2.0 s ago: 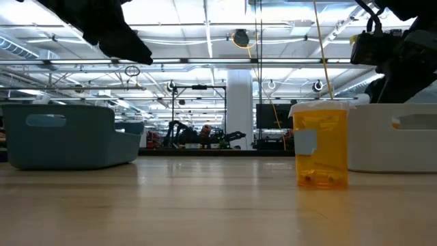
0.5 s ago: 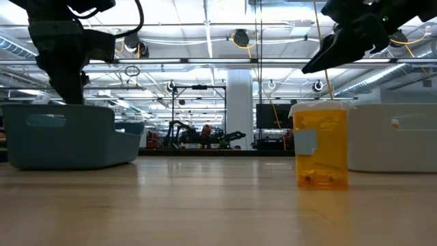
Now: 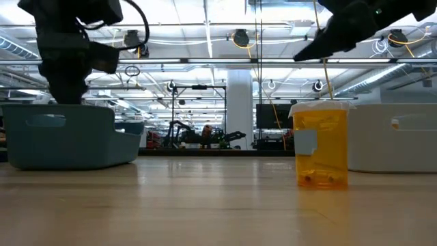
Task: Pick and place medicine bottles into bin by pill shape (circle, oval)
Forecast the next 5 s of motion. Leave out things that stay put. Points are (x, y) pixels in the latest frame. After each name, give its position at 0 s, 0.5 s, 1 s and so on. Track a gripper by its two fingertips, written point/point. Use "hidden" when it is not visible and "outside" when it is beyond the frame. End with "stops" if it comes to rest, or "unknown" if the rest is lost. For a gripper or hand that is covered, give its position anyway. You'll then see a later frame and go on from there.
robot's left gripper: (78, 125)/(77, 120) (69, 146)/(66, 146) (69, 156)/(68, 158) (73, 158)/(72, 161) (74, 158)/(72, 161) (71, 159)/(70, 160) (71, 147)/(70, 147) (102, 134)/(86, 139) (99, 142)/(82, 147) (101, 143)/(85, 148) (94, 158)/(76, 163)
robot's right gripper: (298, 57)/(295, 60) (287, 45)/(285, 49) (284, 62)/(282, 63) (283, 62)/(282, 63) (283, 62)/(282, 62) (283, 62)/(282, 62) (284, 62)/(282, 63) (286, 66)/(284, 66) stops

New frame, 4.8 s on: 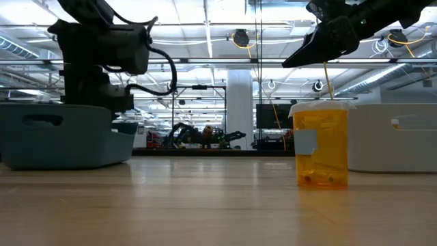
robot's left gripper: (96, 153)/(79, 158) (91, 159)/(77, 163) (94, 148)/(84, 151) (113, 109)/(106, 111) (151, 28)/(151, 26) outside outside outside outside outside outside
robot's right gripper: (286, 65)/(283, 66) (286, 65)/(283, 66) (283, 62)/(282, 63) (259, 43)/(260, 50) (203, 40)/(207, 51) (190, 2)/(196, 17) outside/(203, 13) outside/(201, 5) outside outside outside

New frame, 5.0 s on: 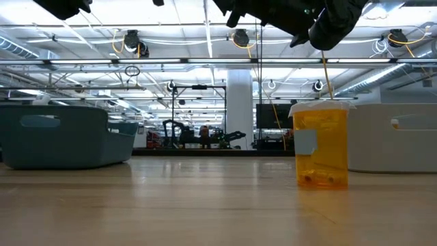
small clear medicine bottle: hidden hidden (186, 1) (186, 50) (190, 55) (196, 50) (200, 46) hidden hidden hidden hidden
robot's left gripper: outside outside outside (174, 45)/(171, 30) (195, 54)/(195, 45) (196, 50)/(195, 46) (196, 49)/(196, 43) (197, 45)/(197, 41) (181, 15)/(179, 9) outside outside
robot's right gripper: outside outside outside/(191, 6) (194, 62)/(195, 69) (211, 52)/(211, 58) (211, 50)/(212, 55) (209, 45)/(210, 51) (209, 44)/(210, 50) (224, 23)/(223, 37) outside outside

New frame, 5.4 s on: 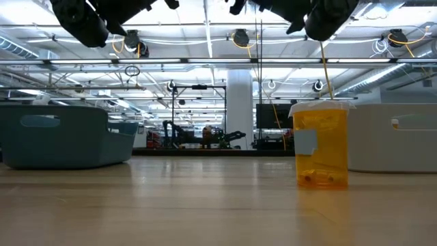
small clear medicine bottle: hidden hidden hidden hidden hidden hidden hidden hidden (210, 17) (215, 41) (222, 68)
robot's left gripper: outside outside outside outside outside outside outside outside outside (188, 31)/(188, 12) (219, 53)/(222, 36)
robot's right gripper: outside outside outside outside outside outside outside outside outside (210, 48)/(210, 54) (217, 67)/(217, 72)

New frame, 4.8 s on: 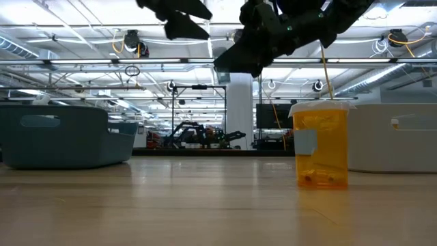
small clear medicine bottle: (221, 66) (223, 70) (223, 70) (223, 70) (223, 71) (209, 71) (172, 77) (124, 99) hidden hidden hidden
robot's left gripper: (209, 37)/(211, 17) (223, 65)/(225, 54) (226, 61)/(227, 55) (225, 60)/(226, 56) (225, 59)/(226, 57) (219, 57)/(220, 54) (175, 71)/(175, 68) (131, 89)/(132, 88) (98, 115)/(100, 115) (93, 129)/(95, 130) (93, 130)/(96, 131)
robot's right gripper: (216, 65)/(216, 69) (217, 70)/(218, 74) (217, 70)/(218, 74) (217, 70)/(218, 73) (217, 70)/(218, 74) (221, 72)/(224, 78) (236, 81)/(236, 84) (236, 86)/(236, 87) stops

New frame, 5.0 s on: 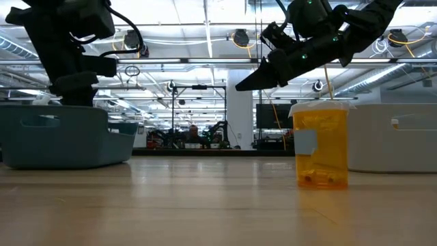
robot's left gripper: (93, 130)/(96, 131) (96, 127)/(98, 129) (104, 124)/(107, 125) (123, 105)/(125, 104) (121, 102)/(121, 101) (124, 122)/(117, 122) (124, 135)/(111, 137) (126, 137)/(112, 139) (126, 139)/(111, 142) (122, 148)/(107, 151) (122, 156)/(107, 159)
robot's right gripper: (237, 88)/(239, 89) (237, 88)/(239, 89) (238, 90)/(239, 90) (237, 88)/(239, 90) (223, 63)/(227, 70) (228, 75)/(232, 80) (235, 87)/(236, 89) stops

